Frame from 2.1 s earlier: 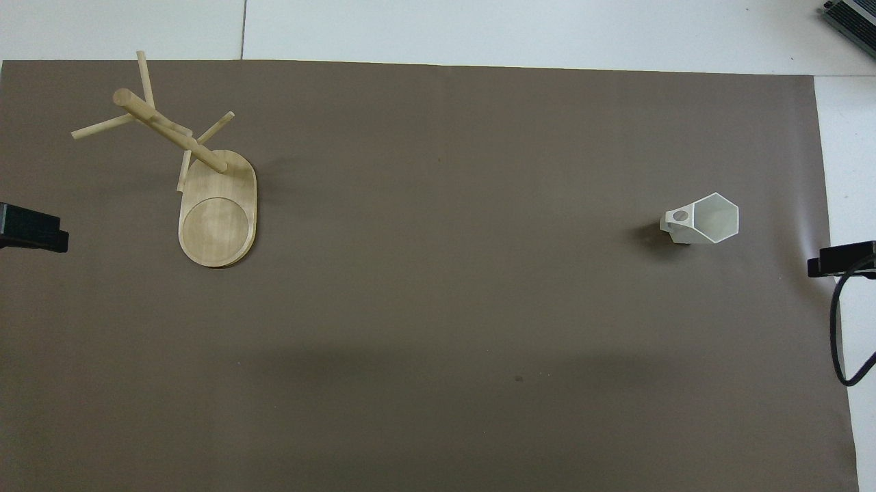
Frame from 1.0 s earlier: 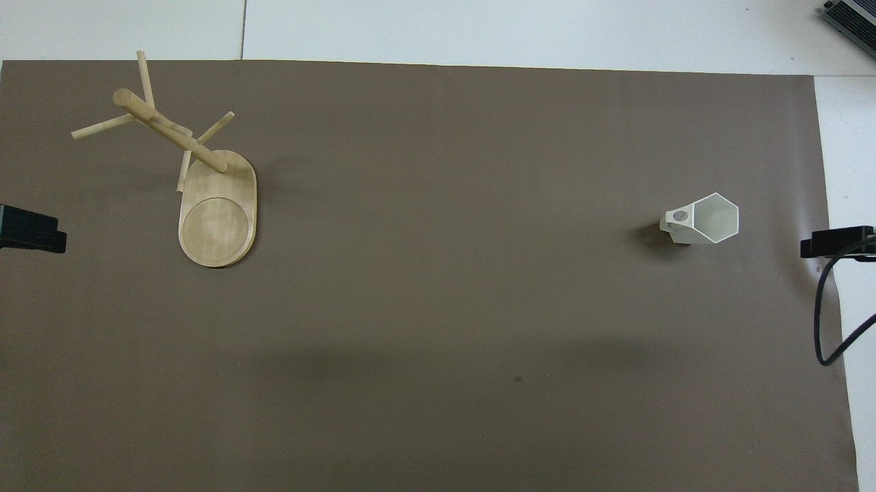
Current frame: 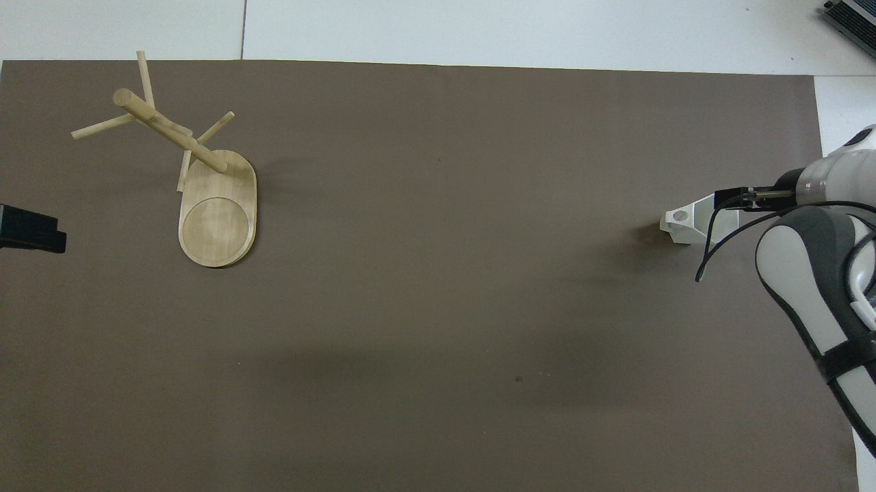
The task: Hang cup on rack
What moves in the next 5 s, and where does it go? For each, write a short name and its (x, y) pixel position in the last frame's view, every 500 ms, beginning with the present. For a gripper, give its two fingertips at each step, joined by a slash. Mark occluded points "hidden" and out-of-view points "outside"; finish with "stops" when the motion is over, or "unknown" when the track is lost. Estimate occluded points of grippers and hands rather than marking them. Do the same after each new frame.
white hexagonal cup: (702, 220) (702, 220) (702, 220) (702, 220) (701, 220) (706, 214) (716, 201) (641, 177) (519, 172) (405, 177) (345, 196)
robot's left gripper: (53, 242)/outside (53, 242)/outside (53, 242)/outside (53, 242)/outside (53, 242)/outside (53, 242)/outside (53, 242)/outside (53, 242)/outside (55, 242)/outside (79, 240)/outside (136, 208)/(74, 255)
robot's right gripper: (772, 204)/(717, 202) (760, 209)/(708, 213) (762, 214)/(713, 219) (744, 220)/(718, 223) (727, 219)/(725, 219) (731, 214)/(729, 214) (747, 200)/(745, 200) (676, 178)/(674, 178) (553, 173)/(551, 173) (443, 177)/(441, 177) (387, 207)/(385, 206)

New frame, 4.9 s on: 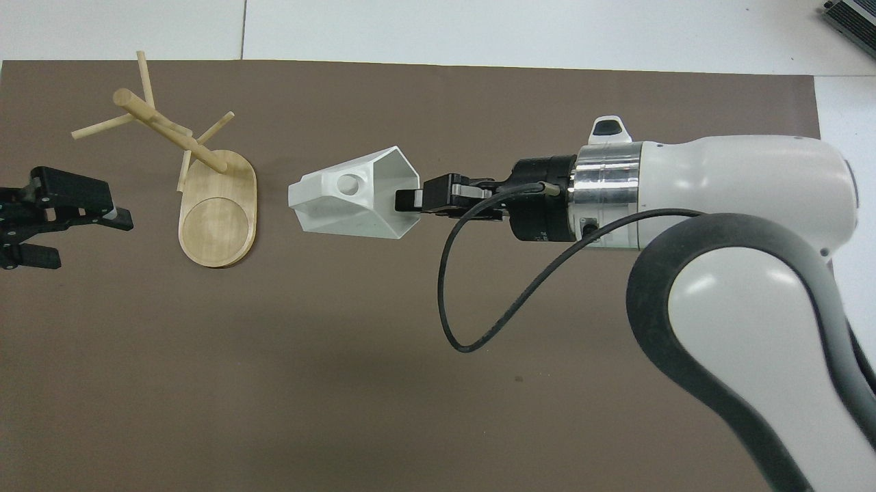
white hexagonal cup: (356, 195) (312, 198) (301, 207) (300, 208) (294, 210) (295, 207) (295, 205) (285, 188) (269, 168) (242, 159) (227, 158)
robot's left gripper: (122, 221)/(53, 256) (172, 175)/(134, 249) (188, 166)/(174, 253) (229, 156)/(225, 235) (260, 164)/(255, 244) (268, 178)/(264, 242) (268, 182)/(265, 239) (251, 170)/(252, 227) (238, 156)/(249, 208) (204, 162)/(230, 201) (192, 170)/(224, 199)
robot's right gripper: (399, 202)/(397, 201) (355, 207)/(353, 206) (344, 215)/(341, 215) (345, 216)/(343, 215) (338, 216)/(336, 216) (341, 214)/(338, 214) (342, 213)/(339, 212) (356, 216)/(328, 209) (402, 213)/(351, 211) (537, 149)/(485, 167) (687, 134)/(634, 155)

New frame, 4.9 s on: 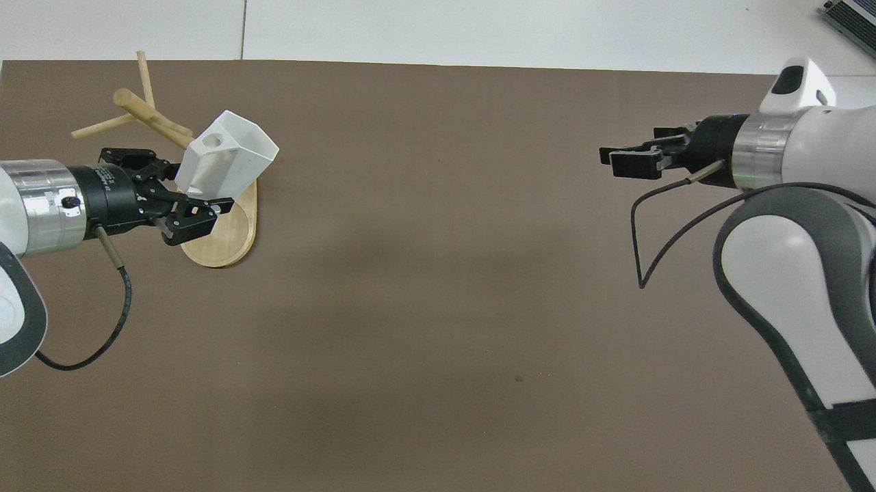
white hexagonal cup: (227, 159) (224, 156) (222, 147) (218, 139) (210, 131) (203, 129) (200, 132) stops
robot's left gripper: (194, 170)/(225, 201) (195, 171)/(228, 195) (194, 165)/(228, 184) (194, 161)/(228, 176) (186, 152)/(221, 163) (185, 154)/(219, 159) (187, 160)/(220, 159) (183, 166)/(216, 163) (176, 166)/(209, 162) (170, 164)/(206, 160) (153, 172)/(199, 175)
robot's right gripper: (649, 135)/(599, 154) (765, 154)/(707, 177) (813, 193)/(752, 200) (813, 215)/(751, 215) (837, 212)/(770, 211) outside/(812, 205) outside/(806, 214) outside/(804, 214) stops

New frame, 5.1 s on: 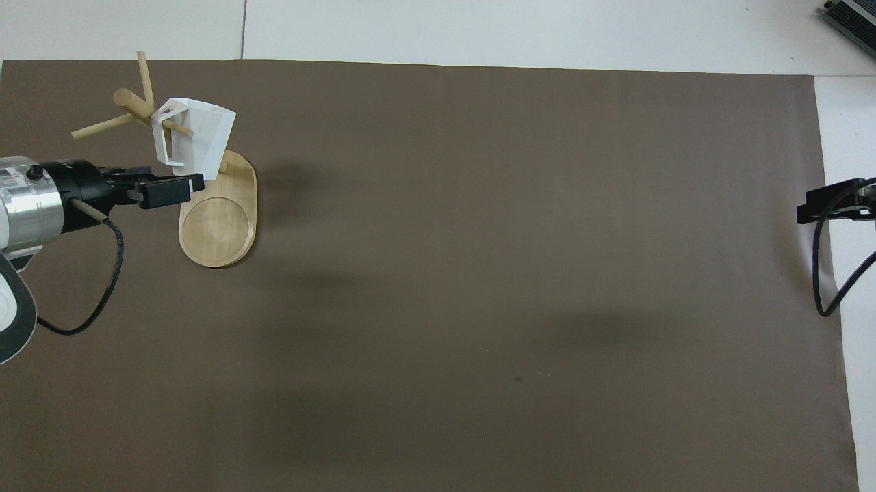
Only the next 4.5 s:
robot's left gripper: (148, 172)/(196, 178) (136, 160)/(188, 195) (144, 157)/(170, 219) (128, 161)/(116, 226) (118, 175)/(67, 222) (98, 194)/(24, 216) (79, 218)/outside (89, 225)/(3, 230) (92, 226)/(6, 230) (59, 225)/outside

